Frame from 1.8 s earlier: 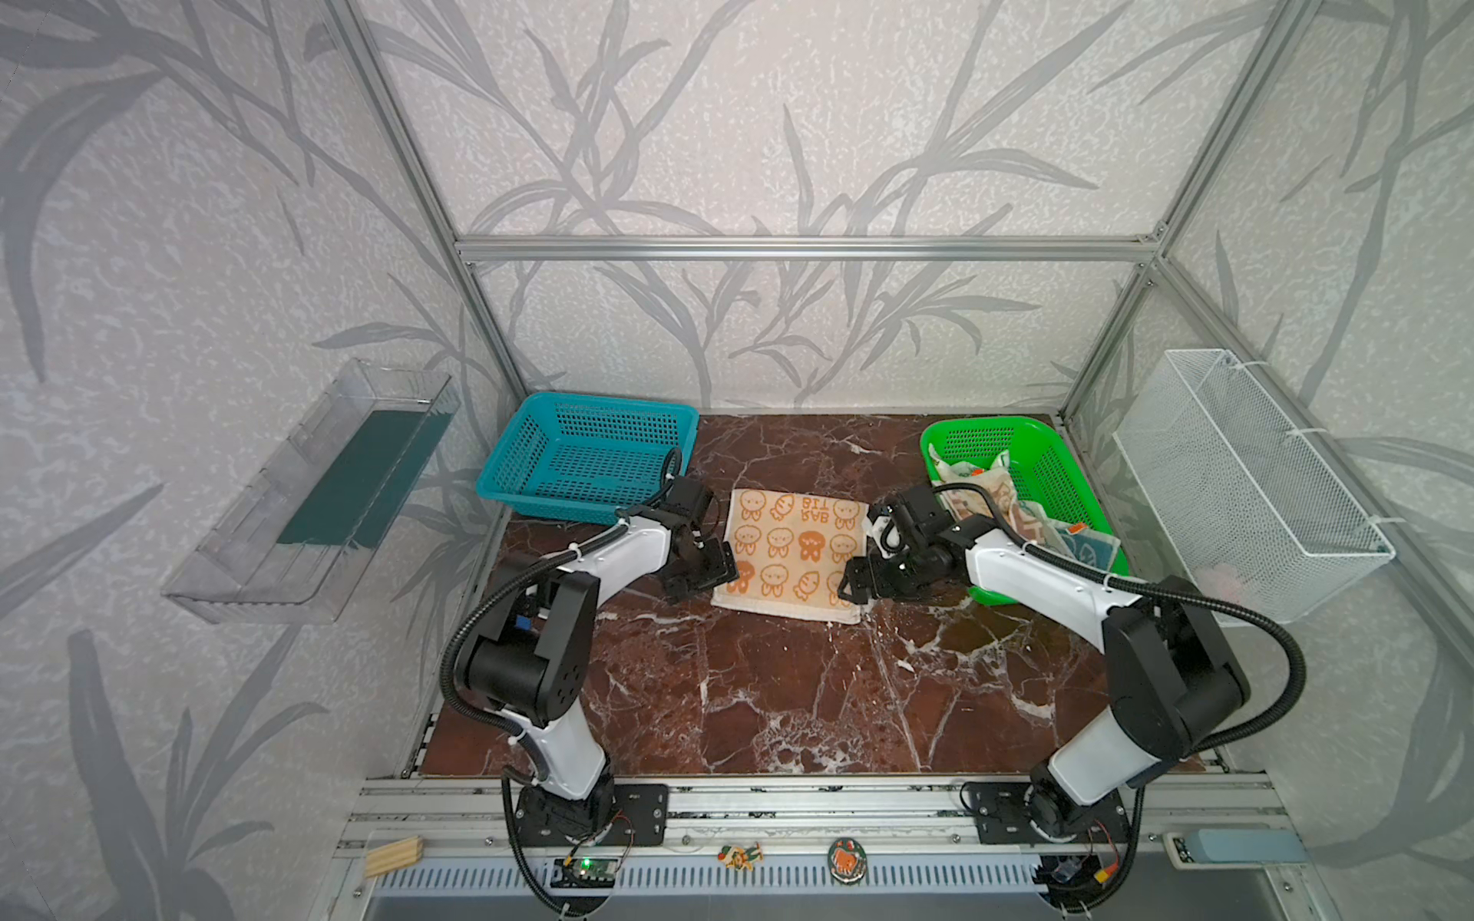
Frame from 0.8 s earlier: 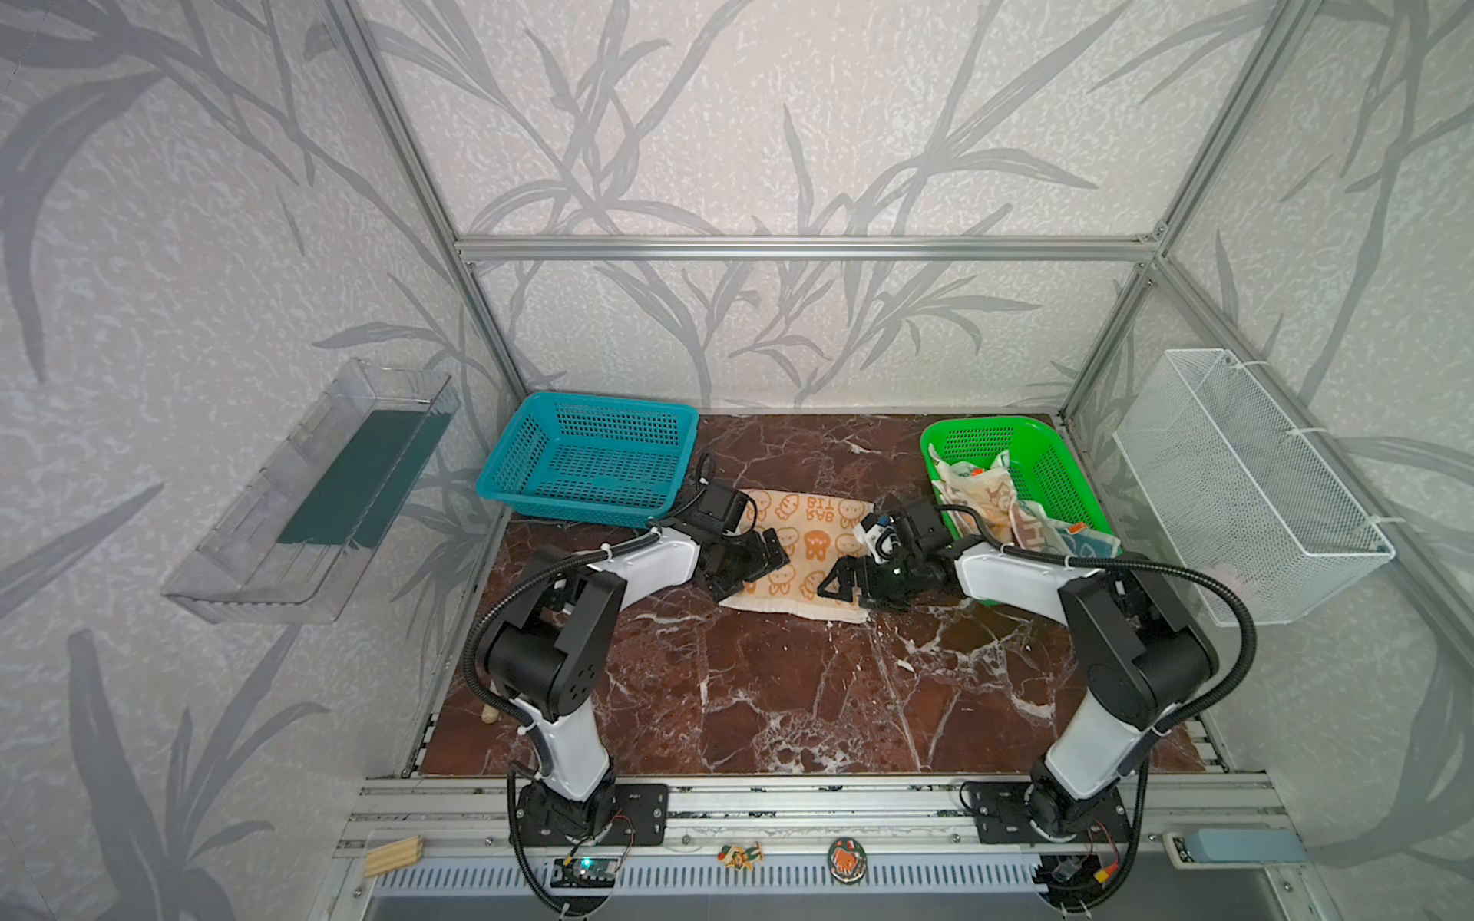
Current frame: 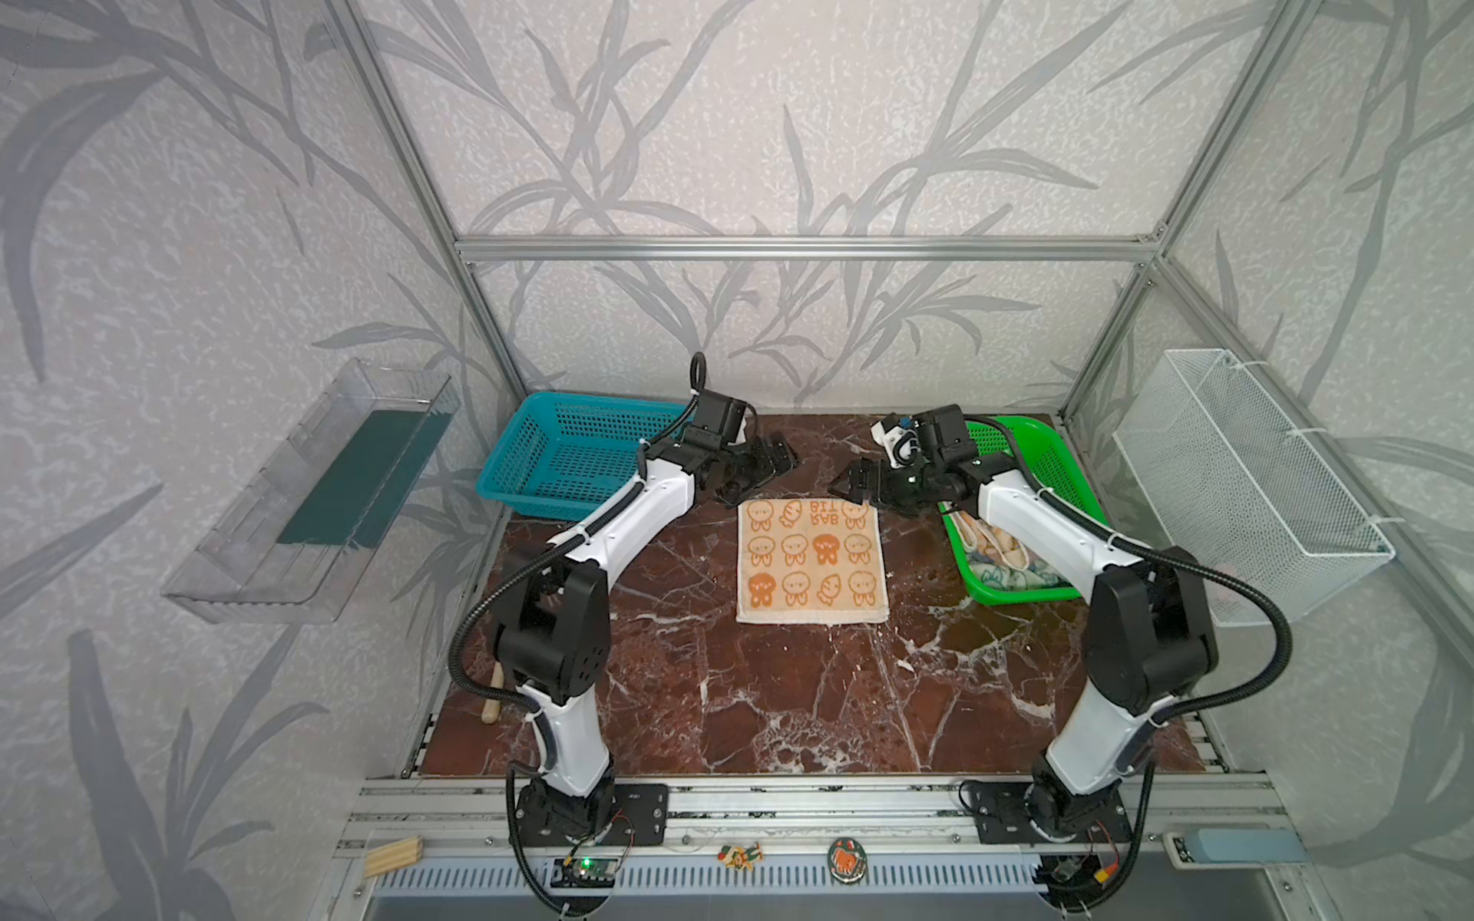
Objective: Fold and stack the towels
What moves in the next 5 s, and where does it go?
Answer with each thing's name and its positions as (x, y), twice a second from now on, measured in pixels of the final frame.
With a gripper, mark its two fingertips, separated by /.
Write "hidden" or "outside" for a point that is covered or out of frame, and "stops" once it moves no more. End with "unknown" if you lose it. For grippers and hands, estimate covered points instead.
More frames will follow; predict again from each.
robot's left gripper: (758, 488)/(799, 460) (765, 503)/(801, 473) (749, 511)/(784, 481) (747, 513)/(781, 485) (741, 526)/(776, 498) (731, 538)/(771, 513) (726, 541)/(767, 517) (723, 546)/(765, 523) (716, 531)/(761, 511) (723, 515)/(753, 509) (729, 518)/(749, 514)
robot's right gripper: (831, 489)/(867, 500) (814, 480)/(848, 499) (825, 481)/(856, 502) (830, 486)/(862, 503) (838, 503)/(873, 518) (845, 499)/(886, 504) stops

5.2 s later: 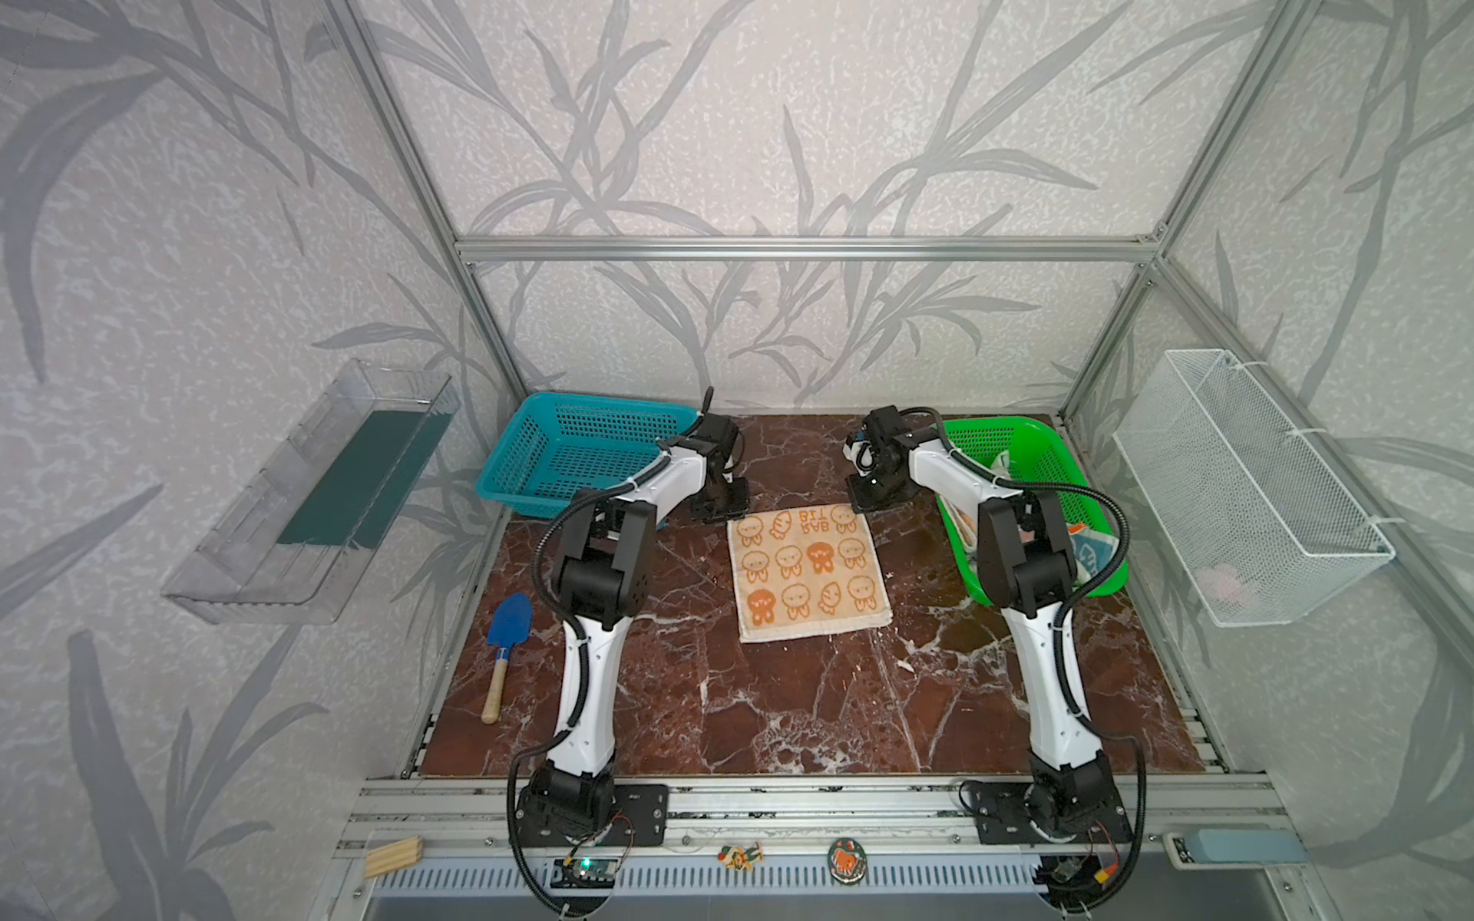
robot's left gripper: (731, 518)/(746, 516) (732, 519)/(738, 519) (733, 514)/(733, 514) (733, 502)/(733, 502) (726, 524)/(726, 524) (725, 580)/(725, 580) (729, 546)/(729, 546) (725, 535)/(725, 535) (726, 555)/(727, 555) (727, 561)/(731, 560) (725, 554)/(767, 543)
robot's right gripper: (853, 508)/(853, 508) (855, 507)/(855, 507) (857, 510)/(858, 510) (866, 508)/(867, 508) (875, 530)/(875, 530) (873, 596)/(873, 596) (866, 557)/(866, 557) (871, 541)/(871, 541) (875, 566)/(876, 566) (871, 578)/(877, 578) (859, 567)/(888, 569)

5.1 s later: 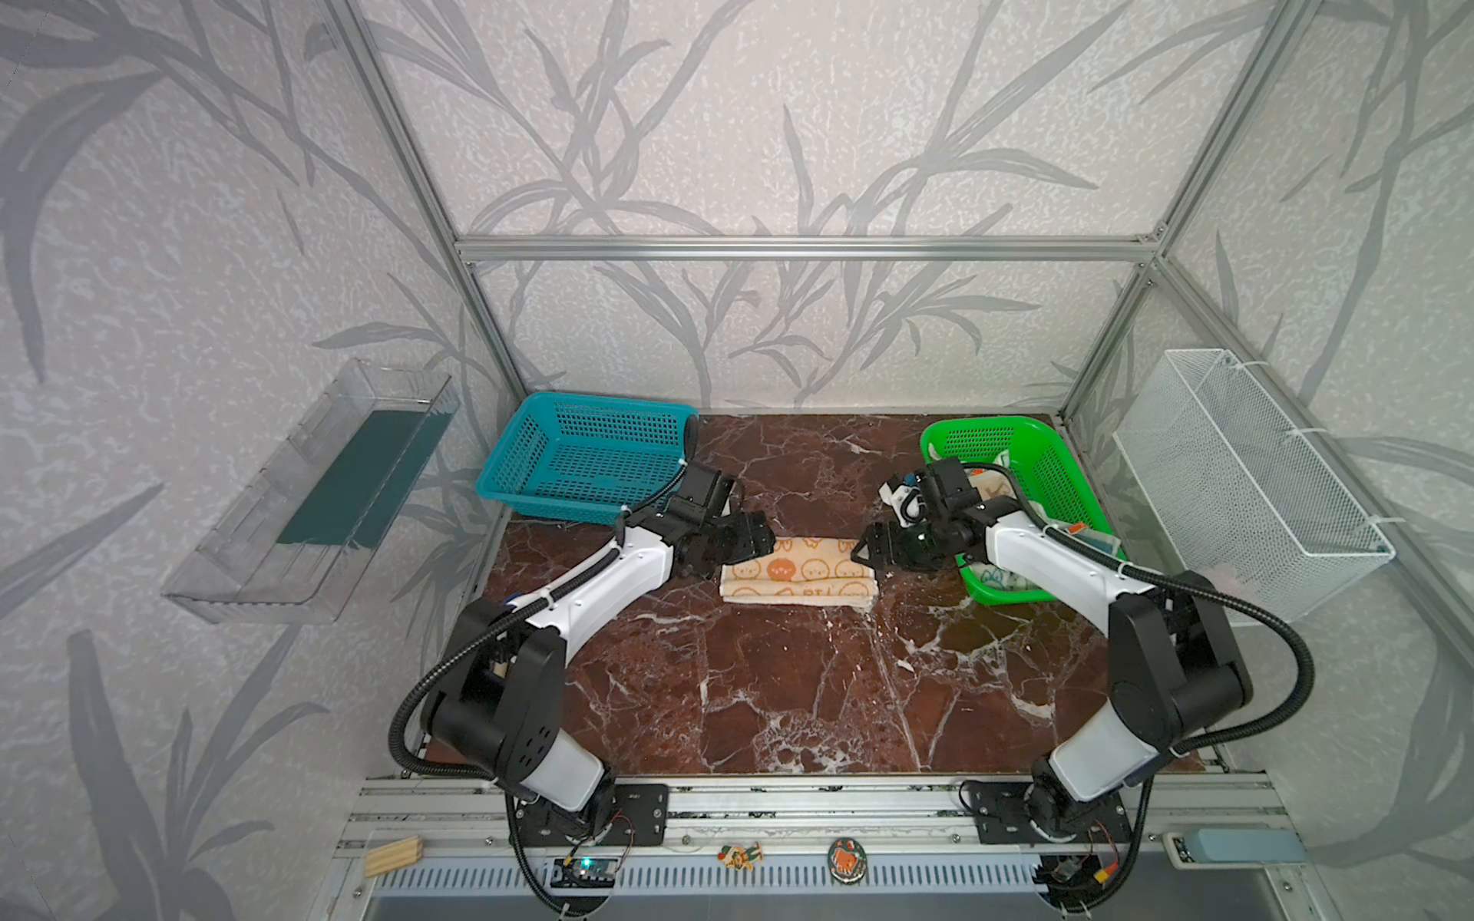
orange bunny-print towel: (799, 571) (799, 571) (801, 572) (801, 573) (799, 573) (793, 569) (788, 562) (739, 513) (679, 460) (672, 466) (659, 465)
robot's left gripper: (731, 553)/(774, 538) (746, 591)/(786, 567) (736, 590)/(781, 570) (709, 566)/(760, 552) (718, 585)/(760, 577) (740, 582)/(745, 581) (739, 547)/(740, 547) (705, 475)/(706, 475) (639, 432)/(640, 432) (627, 446)/(628, 446) (606, 450)/(607, 450)
robot's right gripper: (852, 557)/(885, 561) (828, 581)/(863, 593) (828, 584)/(863, 595) (838, 561)/(877, 565) (834, 583)/(875, 587) (818, 581)/(858, 585) (818, 584)/(859, 586) (796, 524)/(836, 521) (774, 510)/(815, 506) (745, 499)/(787, 493) (734, 493)/(776, 484)

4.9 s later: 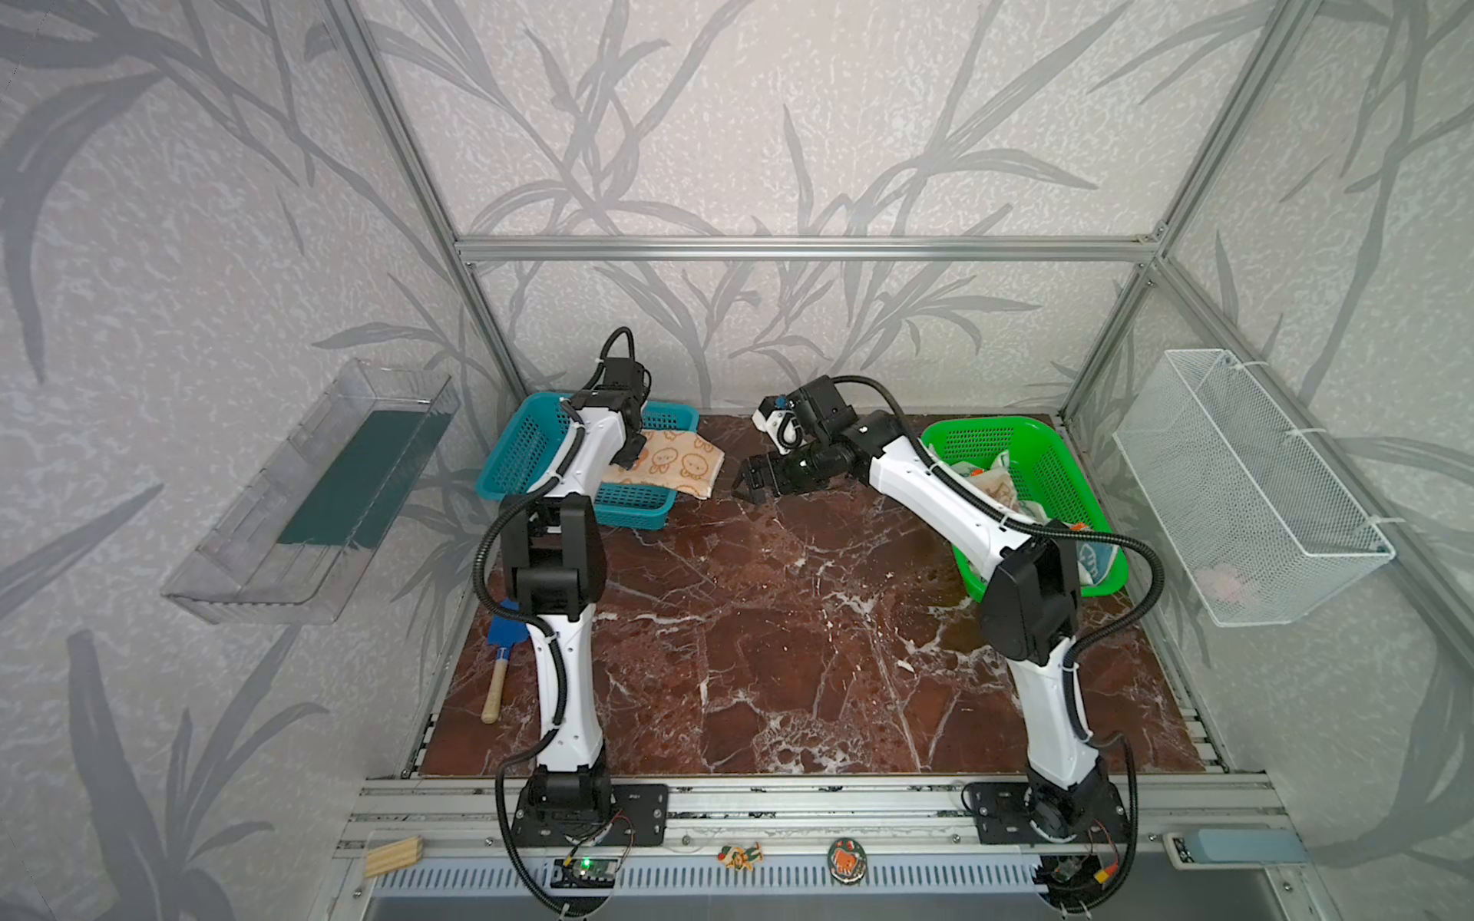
orange bunny-print towel: (663, 463) (643, 474) (629, 480) (610, 481) (608, 481) stops
RABBIT lettered towel: (986, 507) (986, 507) (986, 507) (986, 507) (986, 507) (993, 523) (987, 513) (984, 510) (983, 508) (981, 507) (871, 484)
robot's left gripper: (607, 451)/(607, 451) (594, 463)/(595, 463) (581, 457)/(581, 458) (563, 460)/(563, 461) (539, 431)/(583, 456) (699, 378)/(741, 415) (829, 437)/(872, 478) (849, 472)/(892, 512) (852, 478)/(895, 518) (837, 479)/(881, 518) (766, 475)/(824, 501)
robot's right gripper: (734, 491)/(776, 482) (732, 493)/(774, 484) (731, 496)/(773, 487) (733, 501)/(775, 492) (746, 511)/(789, 500) (890, 464)/(945, 462) (990, 523)/(1050, 539) (1006, 538)/(1044, 547) (1027, 546)/(1027, 546) (1010, 488)/(1010, 488) (885, 370)/(885, 370)

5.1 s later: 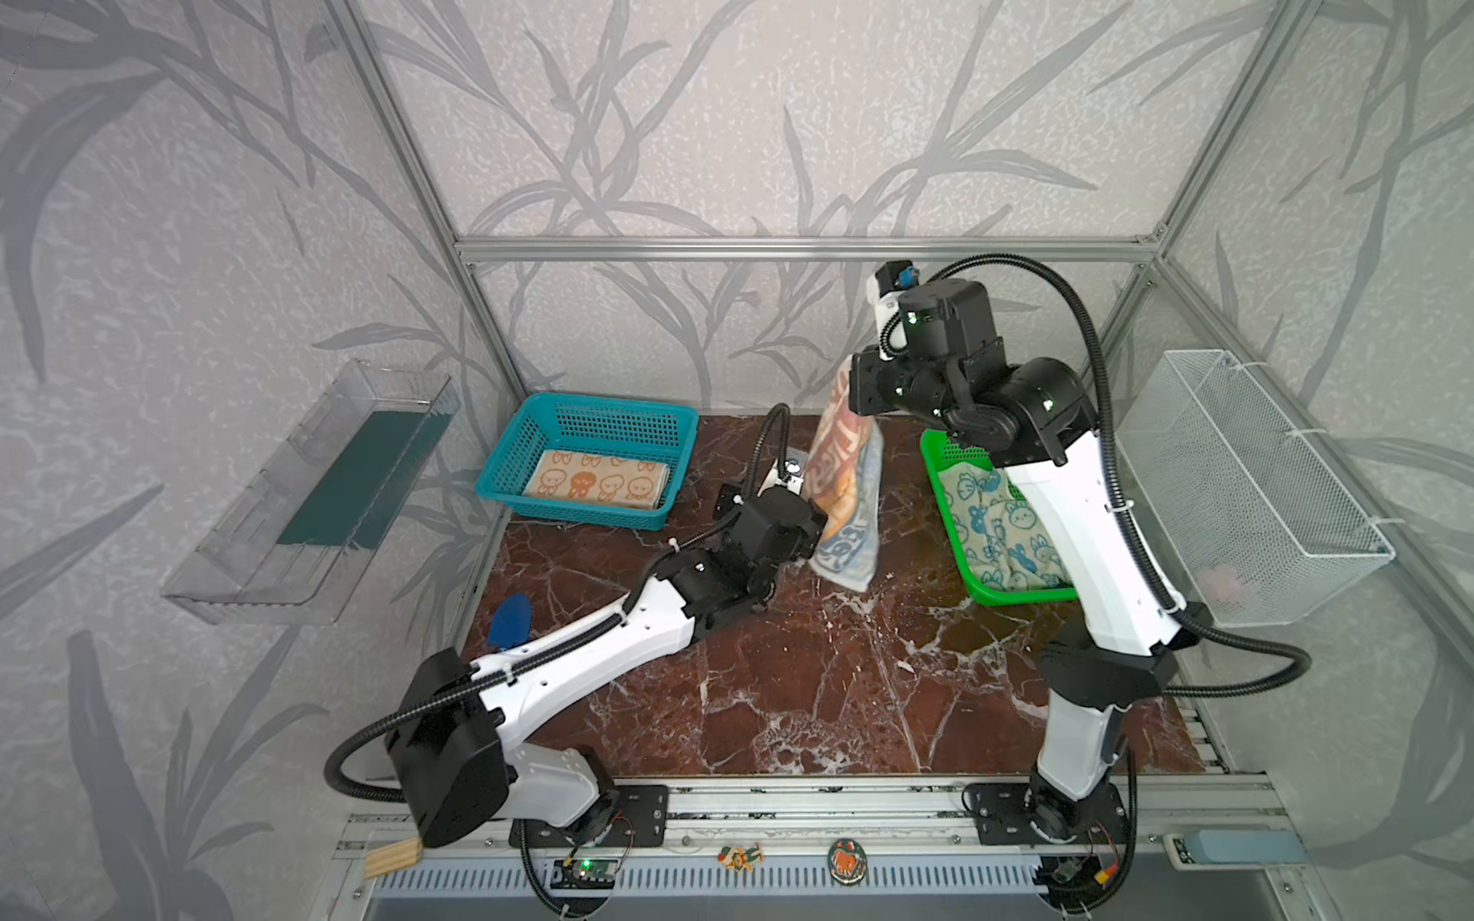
RABBIT lettered towel: (843, 479) (801, 546) (823, 554) (821, 555) (818, 560) (812, 571) (822, 568) (829, 565) stops
robot's left gripper: (749, 479)/(810, 501) (699, 502)/(762, 516) (708, 528)/(765, 539) (706, 556)/(762, 553) (713, 579)/(765, 565) (731, 583)/(779, 566) (759, 570)/(803, 547) (771, 540)/(813, 519) (772, 530)/(814, 509) (769, 505)/(814, 486) (759, 568)/(799, 542)
robot's right gripper: (855, 362)/(855, 361) (861, 475)/(863, 475) (850, 501)/(891, 499) (820, 533)/(859, 530) (799, 557)/(837, 552) (821, 595)/(860, 586) (829, 596)/(868, 588) (826, 595)/(864, 587) (831, 623)/(868, 611) (839, 568)/(879, 565) (827, 551)/(867, 550)

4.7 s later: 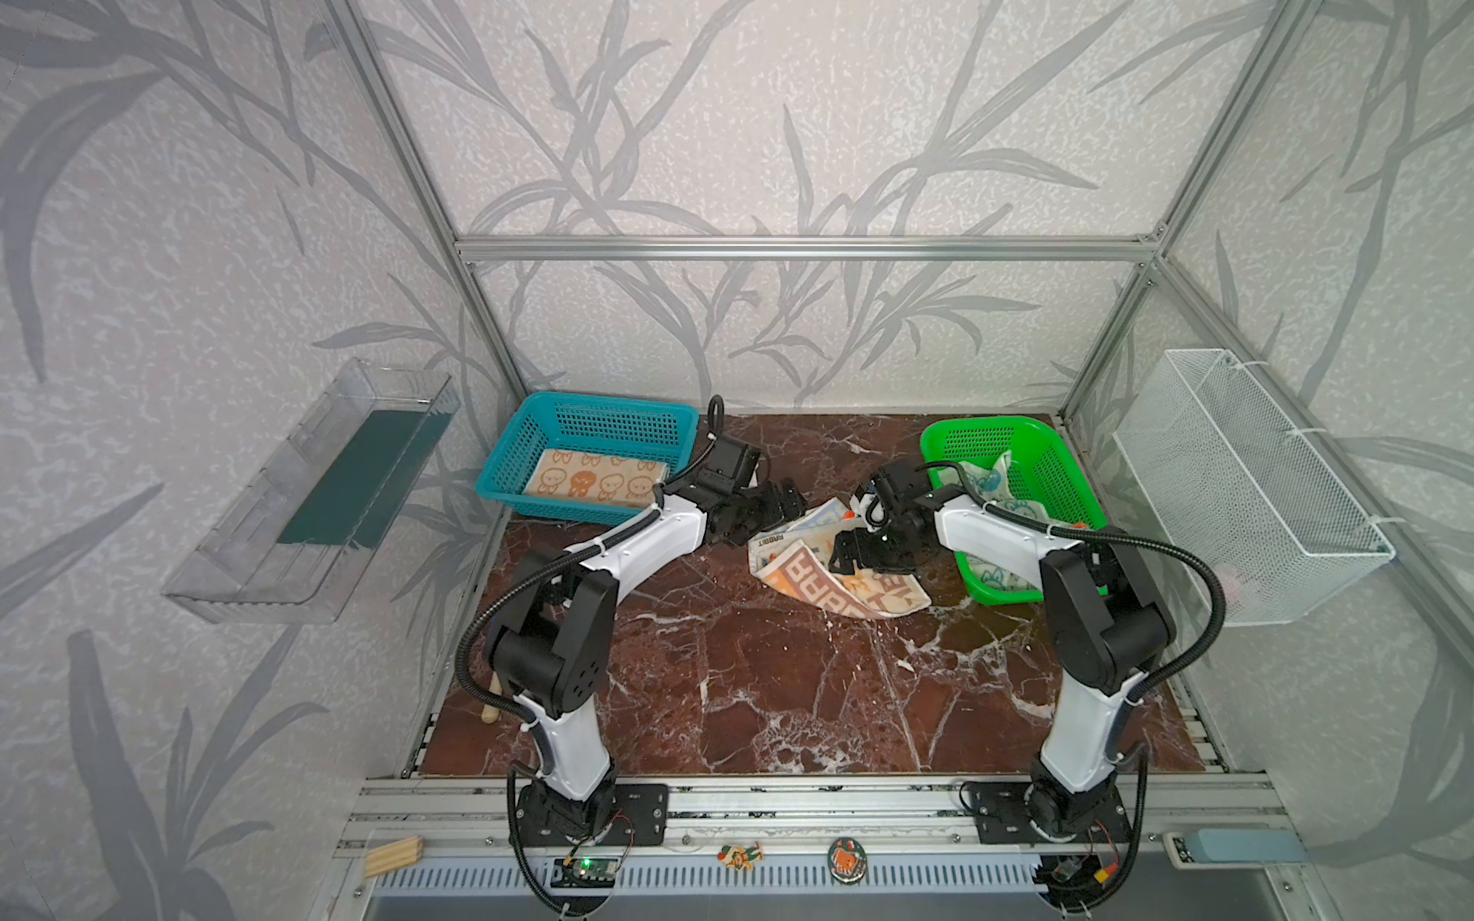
RABBIT lettered towel: (834, 564) (839, 565) (842, 568) (839, 570) (840, 556) (841, 544) (846, 546) (843, 546) (815, 546) (790, 543) (790, 541)
robot's left gripper: (764, 527)/(807, 506) (770, 562)/(809, 535) (774, 583)/(814, 556) (768, 578)/(808, 553) (758, 576)/(797, 552) (787, 596)/(827, 573) (776, 576)/(817, 552) (739, 567)/(782, 542) (730, 578)/(773, 552) (718, 579)/(761, 553) (717, 580)/(761, 554)
robot's right gripper: (831, 568)/(870, 568) (832, 533)/(873, 530) (850, 528)/(883, 524) (865, 530)/(866, 530) (880, 493)/(880, 493) (863, 471)/(875, 470) (853, 505)/(897, 505) (824, 542)/(869, 540) (802, 533)/(845, 519) (784, 542)/(821, 516) (827, 564)/(871, 550)

